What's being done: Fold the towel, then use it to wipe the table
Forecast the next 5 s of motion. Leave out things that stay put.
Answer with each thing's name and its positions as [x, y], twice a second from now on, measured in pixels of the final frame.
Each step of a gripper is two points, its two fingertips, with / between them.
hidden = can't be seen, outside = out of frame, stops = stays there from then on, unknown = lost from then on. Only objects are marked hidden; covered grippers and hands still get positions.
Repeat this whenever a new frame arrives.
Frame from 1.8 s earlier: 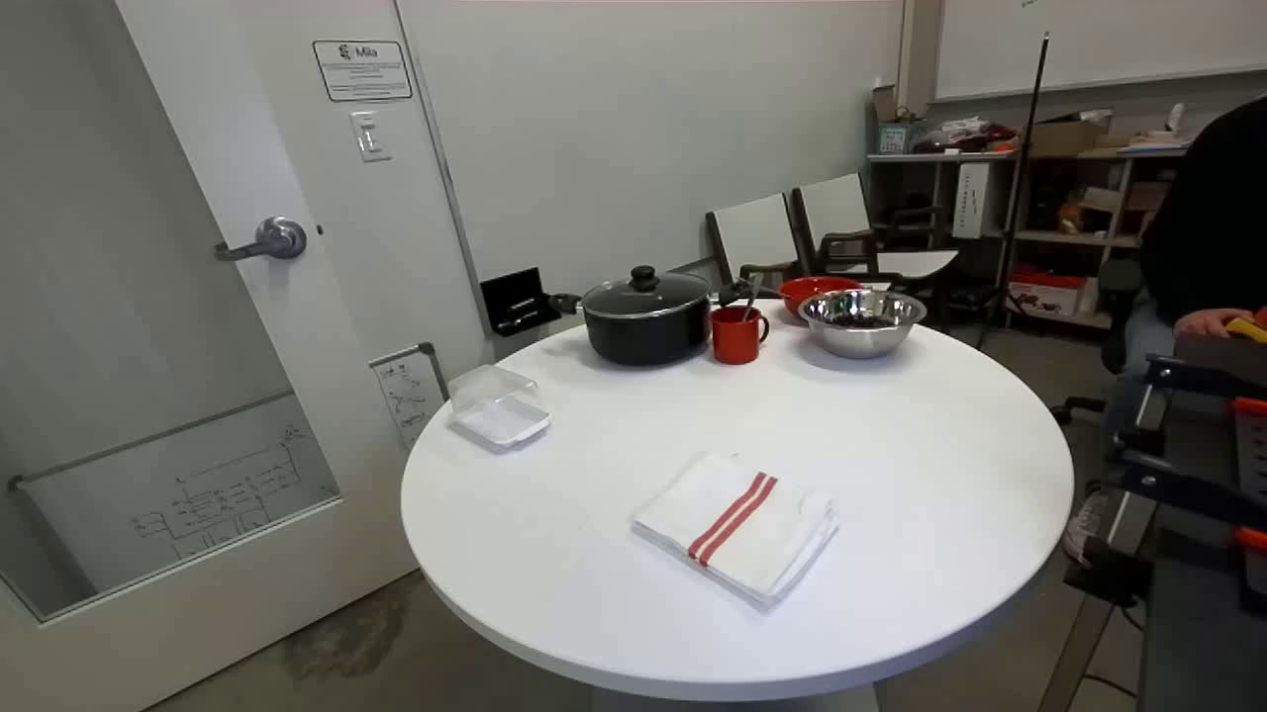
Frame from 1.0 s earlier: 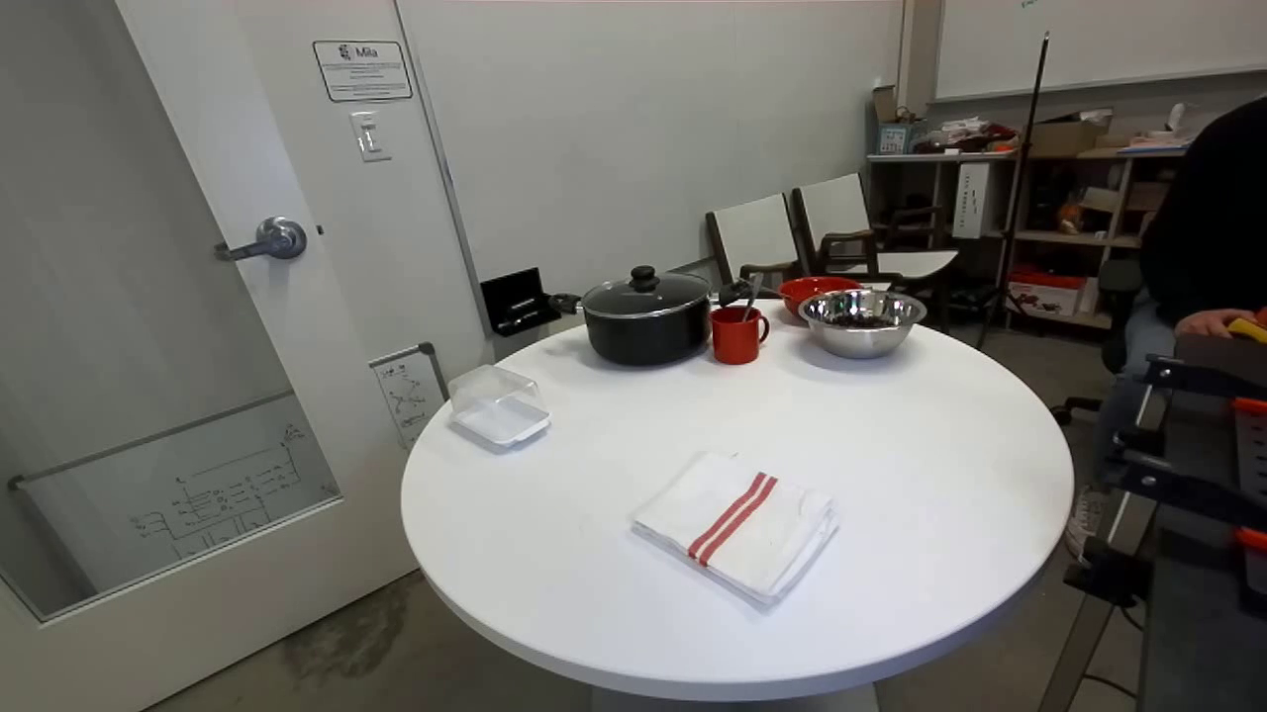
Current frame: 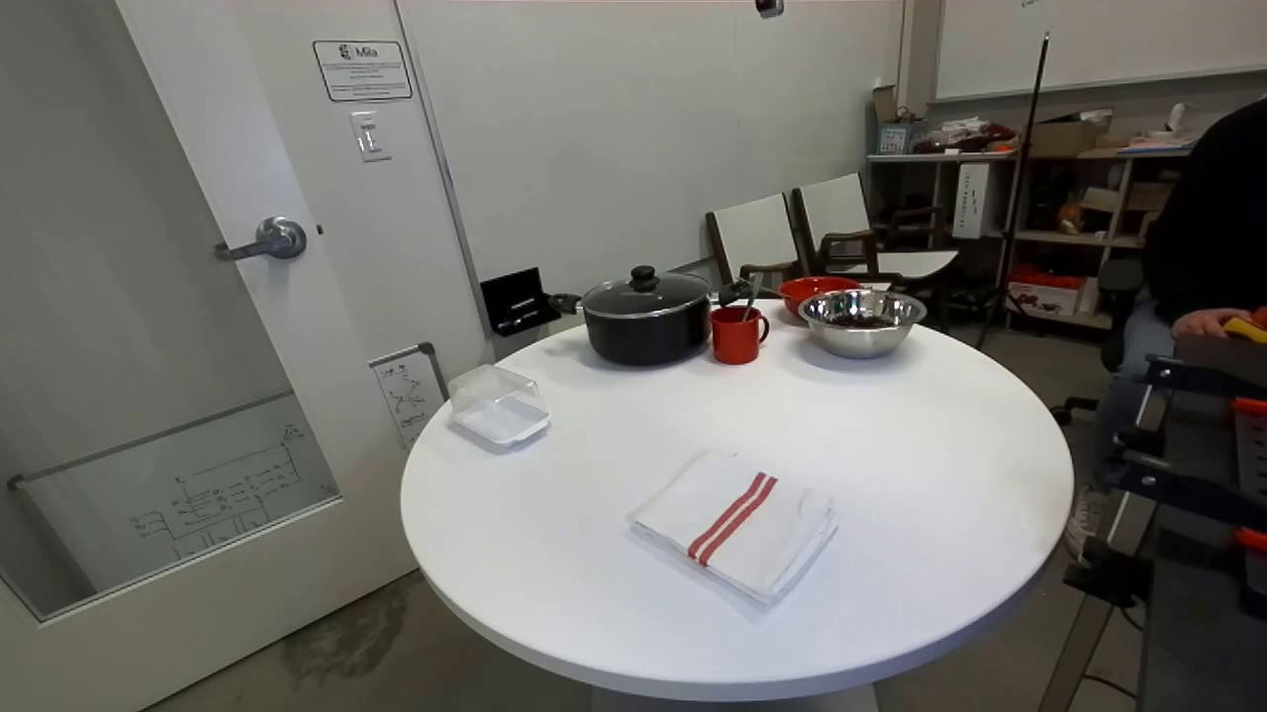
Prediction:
gripper: outside/[774, 21] [847, 77]/[776, 102] [846, 81]/[755, 109] [755, 168]/[660, 198] [732, 218]/[650, 242] [731, 220]/[653, 241] [729, 241]/[651, 259] [713, 347]/[651, 353] [695, 399]/[644, 405] [682, 466]/[631, 474] [697, 471]/[651, 481]

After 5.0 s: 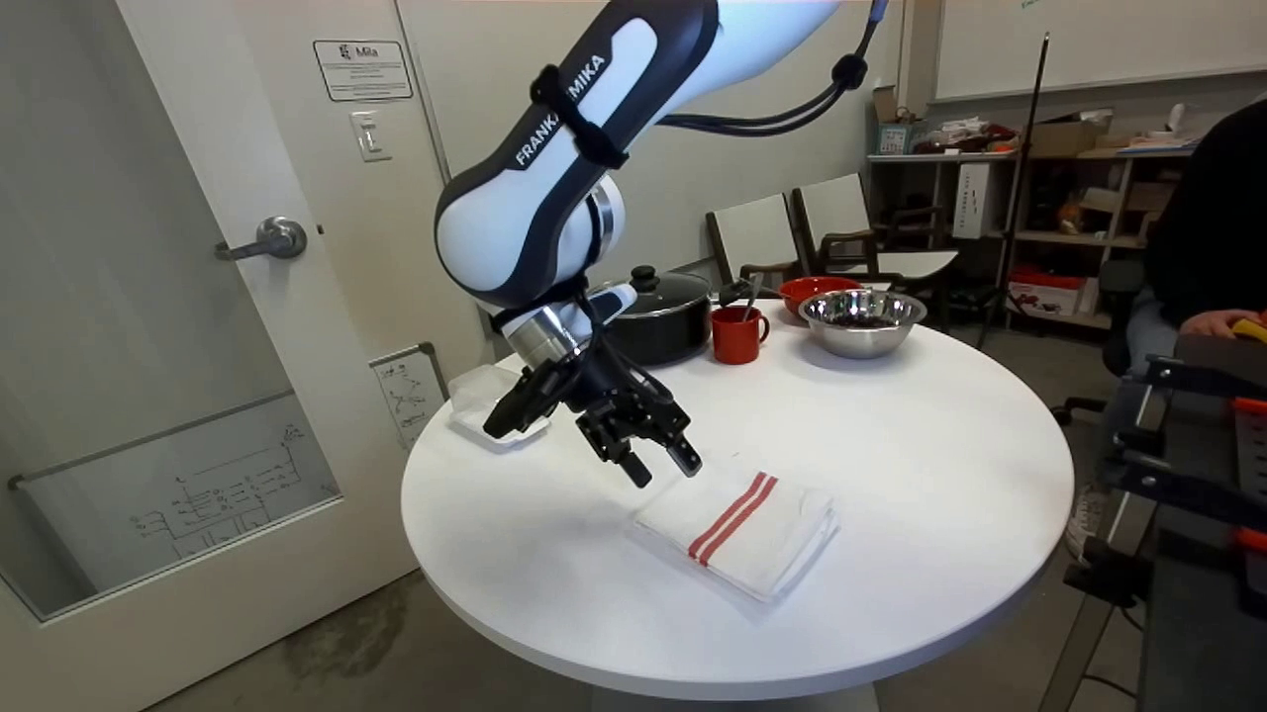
white towel with red stripes: [734, 524] [734, 524] [741, 526] [749, 529] [756, 530] [756, 530] [756, 530] [769, 533] [796, 538] [817, 542] [801, 540]
gripper: [697, 471]/[651, 481] [692, 462]/[649, 470] [702, 476]/[662, 485] [722, 488]/[684, 502] [702, 489]/[664, 500] [703, 492]/[665, 503] [696, 504]/[657, 514] [725, 499]/[689, 518] [735, 510]/[708, 525] [740, 527]/[732, 531] [736, 530]/[734, 531]

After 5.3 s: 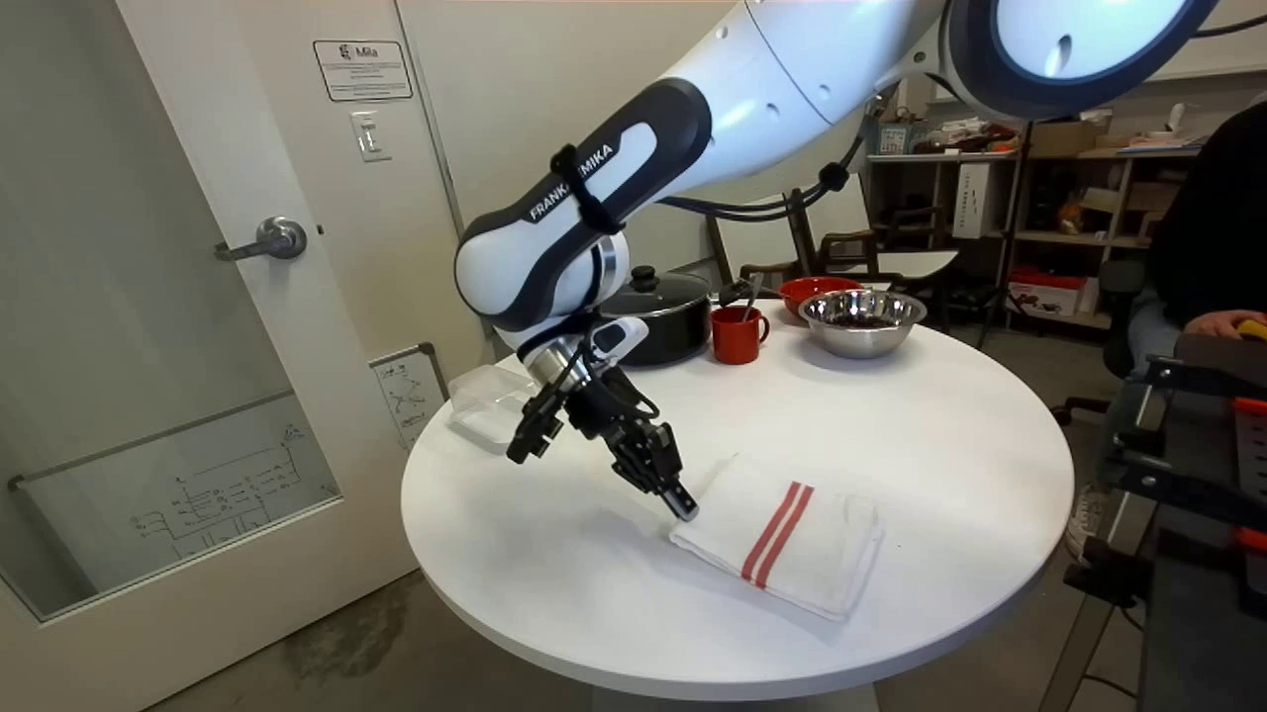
white towel with red stripes: [778, 536] [677, 495] [614, 462] [581, 451] [579, 463] [591, 473] [643, 458] [654, 444] [609, 439] [579, 437] [611, 450]
gripper: [696, 514]/[694, 514] [605, 456]/[604, 456] [550, 420]/[548, 419] [523, 420]/[522, 418] [528, 430]/[527, 429] [558, 473]/[556, 472] [604, 452]/[602, 451] [620, 419]/[618, 418] [562, 405]/[560, 404] [538, 396]/[536, 395] [617, 443]/[615, 442]

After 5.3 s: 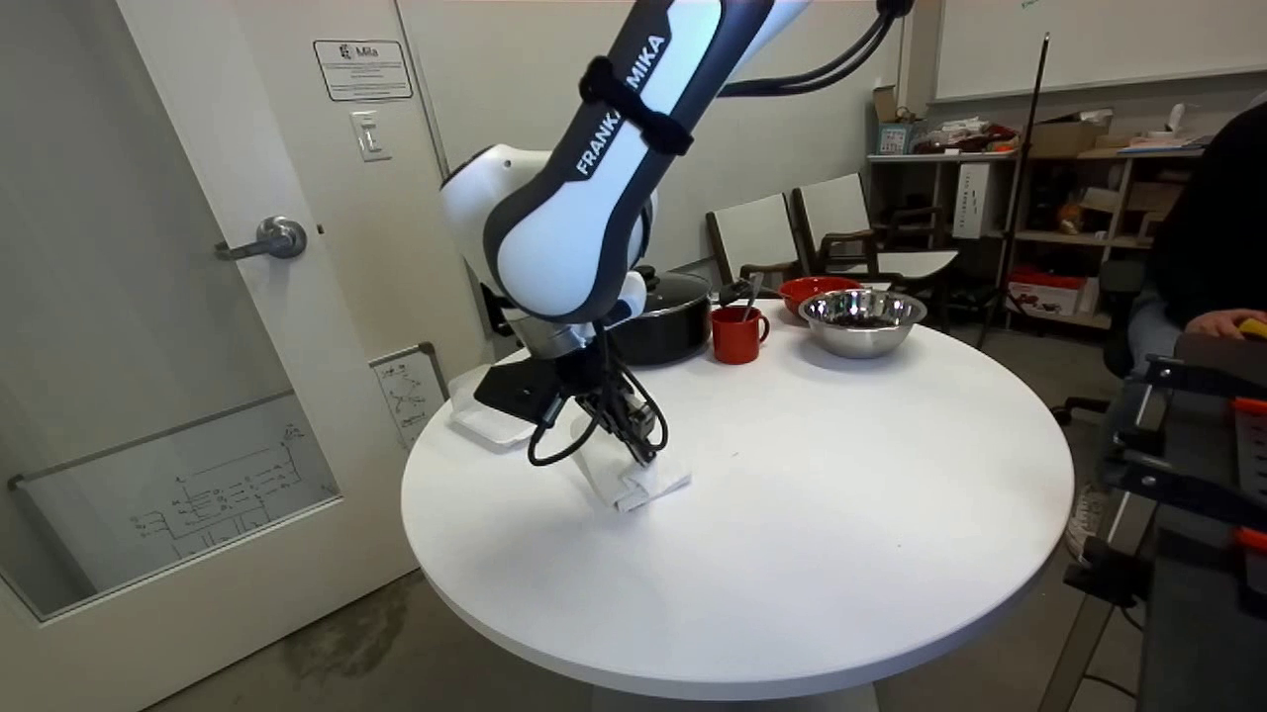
white towel with red stripes: [628, 457] [644, 455] [660, 454] [673, 453] stops
gripper: [649, 458]/[647, 457] [693, 479]/[690, 478] [724, 491]/[707, 486] [731, 467]/[691, 466] [665, 413]/[619, 417] [621, 390]/[573, 378] [606, 389]/[554, 374] [595, 353]/[535, 338] [674, 341]/[607, 335] [736, 394]/[661, 407] [744, 409]/[674, 423]

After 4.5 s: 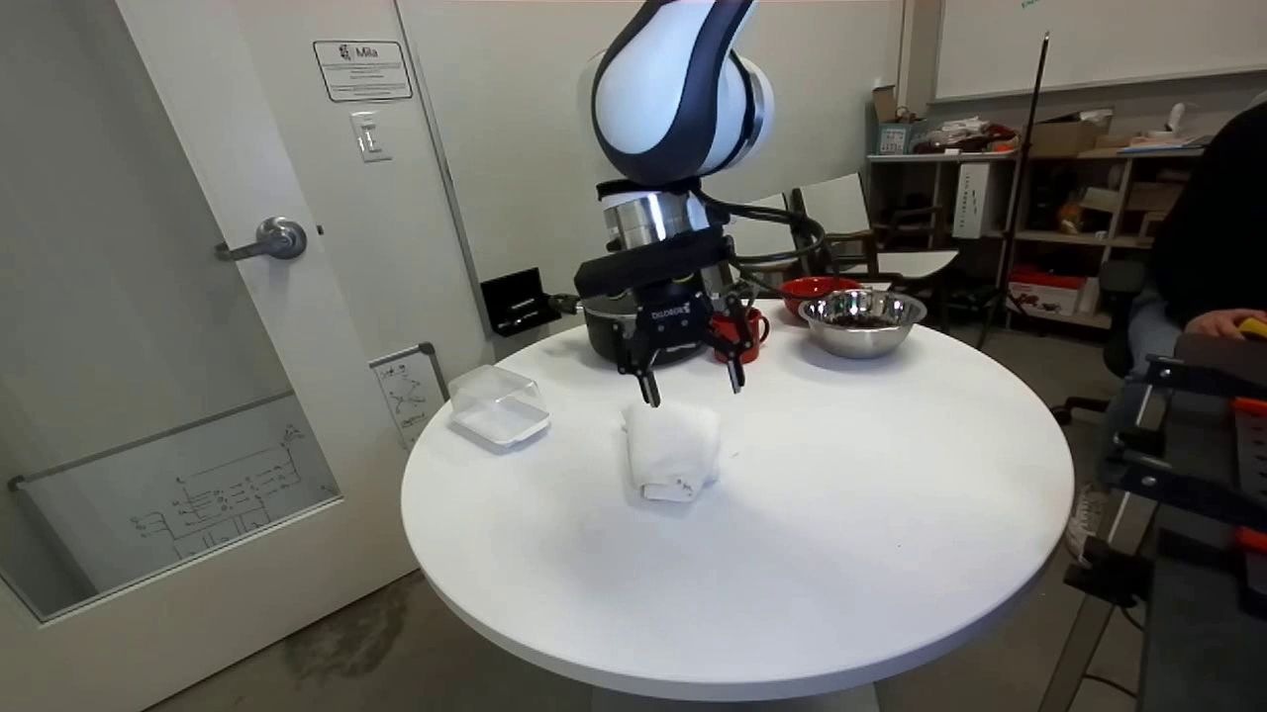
white towel with red stripes: [673, 451] [673, 451] [673, 451] [673, 451] [673, 451] [673, 451] [670, 451] [665, 450] [663, 449] [663, 447] [686, 426]
gripper: [735, 390]/[660, 404] [744, 410]/[673, 424] [735, 412]/[668, 418] [716, 414]/[650, 416] [705, 426]/[639, 425] [707, 431]/[641, 431] [709, 444]/[645, 444] [686, 447]/[655, 447] [677, 446]/[662, 446] [677, 445]/[663, 446] [701, 419]/[689, 417]

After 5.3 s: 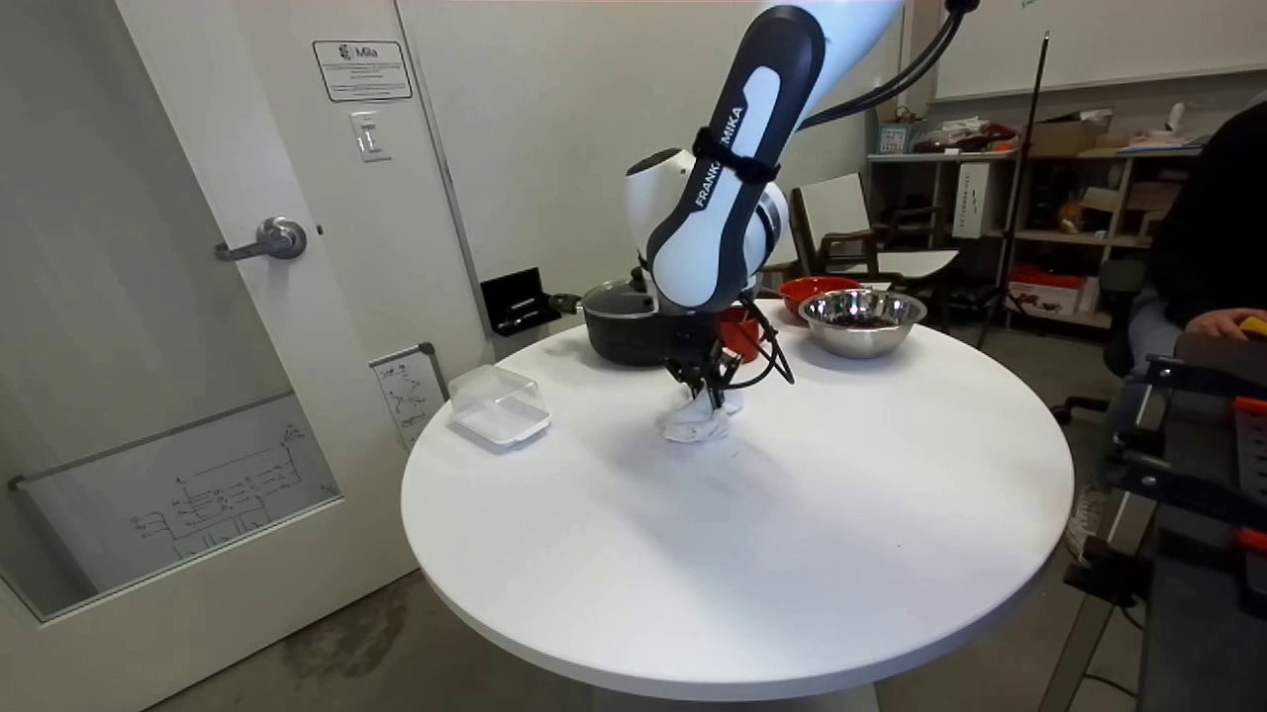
white towel with red stripes: [701, 411] [705, 413] [724, 439] [769, 458] [784, 445] [769, 419] [698, 441] [671, 492] [685, 498] [722, 480] [737, 461]
gripper: [716, 406]/[704, 404] [722, 407]/[710, 405] [736, 432]/[722, 432] [780, 449]/[765, 452] [798, 436]/[783, 438] [788, 408]/[775, 407] [711, 429]/[698, 427] [678, 486]/[662, 485] [702, 490]/[685, 493] [738, 474]/[722, 478] [749, 447]/[733, 451]

